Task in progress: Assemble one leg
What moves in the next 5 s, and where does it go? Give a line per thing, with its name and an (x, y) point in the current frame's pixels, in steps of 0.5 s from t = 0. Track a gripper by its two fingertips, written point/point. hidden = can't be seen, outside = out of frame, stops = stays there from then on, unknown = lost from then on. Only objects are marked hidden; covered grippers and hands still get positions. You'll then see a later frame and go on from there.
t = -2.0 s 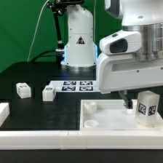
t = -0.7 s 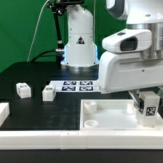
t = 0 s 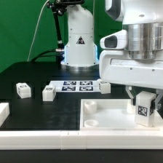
gripper: (139, 106)/(153, 108) (143, 105)/(152, 109) (135, 103)/(162, 110) (134, 107)/outside (130, 109)/(160, 106) (138, 108)/(152, 107) (138, 107)/(152, 109) (140, 107)/(151, 110) (142, 106)/(149, 111) (133, 105)/(157, 114) (131, 107)/outside

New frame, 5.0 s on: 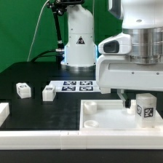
gripper: (131, 107)/outside (128, 110)/(160, 108) (137, 110)/(151, 109) (137, 109)/(151, 110) (136, 108)/(146, 113) (136, 108)/(147, 114) (128, 108)/(157, 114) (130, 111)/(162, 110) (130, 113)/(158, 109) (133, 113)/(155, 110) (137, 112)/(151, 111)

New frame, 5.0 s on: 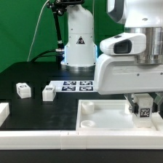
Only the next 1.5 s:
gripper: (137, 112)/(151, 111) (136, 111)/(151, 113) (128, 109)/(141, 113) (121, 107)/(147, 116)

